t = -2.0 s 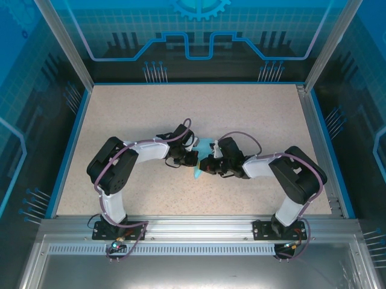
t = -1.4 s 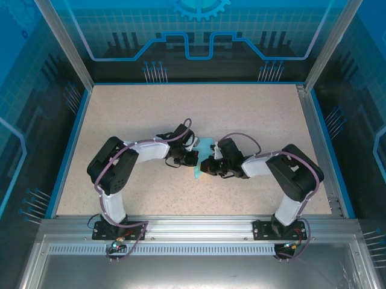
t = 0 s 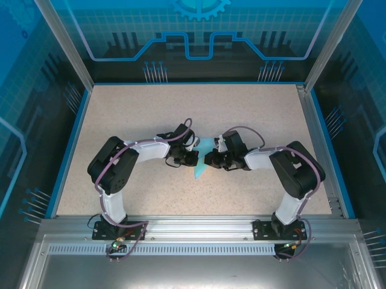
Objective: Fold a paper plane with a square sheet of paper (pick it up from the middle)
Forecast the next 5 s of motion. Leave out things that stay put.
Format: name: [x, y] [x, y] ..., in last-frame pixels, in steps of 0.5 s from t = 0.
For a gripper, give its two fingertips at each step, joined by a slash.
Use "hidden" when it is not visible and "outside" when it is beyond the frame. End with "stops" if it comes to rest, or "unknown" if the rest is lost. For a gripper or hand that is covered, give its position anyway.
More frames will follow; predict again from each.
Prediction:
robot's left gripper: [195, 164]/[195, 164] [195, 164]/[195, 164] [195, 164]/[195, 164] [195, 164]/[195, 164] [195, 164]/[195, 164] [195, 164]/[195, 164] [195, 164]/[195, 164] [195, 163]/[195, 163] [195, 163]/[195, 164] [188, 160]/[196, 161] [201, 168]/[205, 167]
robot's right gripper: [204, 162]/[204, 162] [208, 158]/[209, 158] [207, 158]/[208, 158] [208, 158]/[209, 159] [210, 156]/[210, 157] [212, 153]/[213, 154] [213, 154]/[213, 155] [208, 150]/[209, 151] [204, 160]/[204, 160] stops

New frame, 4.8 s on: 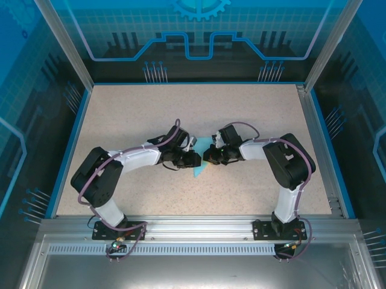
robot's left gripper: [196, 165]/[200, 165] [200, 171]/[203, 171] [199, 172]/[201, 172] [199, 172]/[201, 172] [198, 174]/[200, 174] [193, 180]/[196, 180] [197, 172]/[200, 172] stops
robot's right gripper: [203, 160]/[204, 160] [203, 160]/[204, 160] [200, 157]/[201, 157] [201, 162]/[201, 162] [202, 162]/[202, 162] [202, 162]/[202, 162] [202, 162]/[202, 162] [202, 158]/[203, 158] [201, 165]/[201, 165] [209, 159]/[209, 159] [215, 153]/[216, 153]

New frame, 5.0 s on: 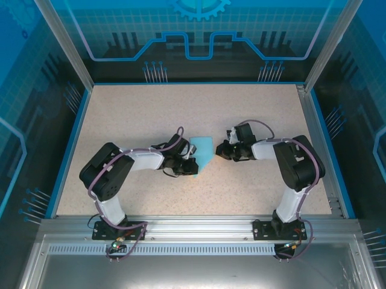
robot's left gripper: [196, 173]/[197, 173] [189, 173]/[193, 173] [190, 165]/[193, 165] [189, 165]/[192, 165] [189, 165]/[192, 165] [189, 165]/[192, 165] [186, 161]/[194, 160] [190, 169]/[201, 171] [188, 170]/[198, 173] [188, 170]/[196, 172] [190, 170]/[195, 172]
robot's right gripper: [216, 153]/[216, 153] [216, 156]/[220, 157] [210, 163]/[215, 165] [206, 161]/[211, 163] [204, 157]/[209, 160] [203, 155]/[208, 158] [203, 153]/[206, 155] [201, 151]/[204, 153] stops

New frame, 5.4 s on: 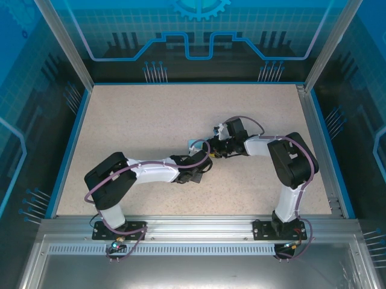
robot's right gripper: [201, 150]/[204, 153] [211, 141]/[219, 145] [210, 152]/[219, 153] [206, 159]/[211, 160] [197, 158]/[199, 159] [196, 157]/[197, 157] [201, 158]/[201, 158] [205, 162]/[206, 163] [199, 158]/[200, 158] [197, 159]/[198, 159] [196, 156]/[197, 157]

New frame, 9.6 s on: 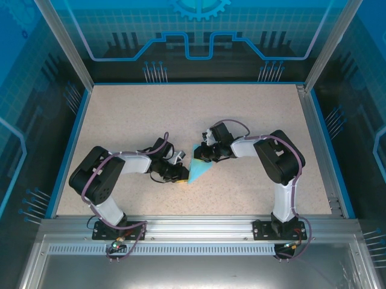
robot's left gripper: [187, 180]/[189, 179] [187, 180]/[189, 180] [186, 176]/[188, 176] [195, 173]/[197, 172] [194, 176]/[196, 176] [190, 178]/[192, 178] [187, 177]/[189, 176] [195, 178]/[197, 177] [191, 181]/[193, 180] [185, 184]/[187, 183] [190, 174]/[192, 173]

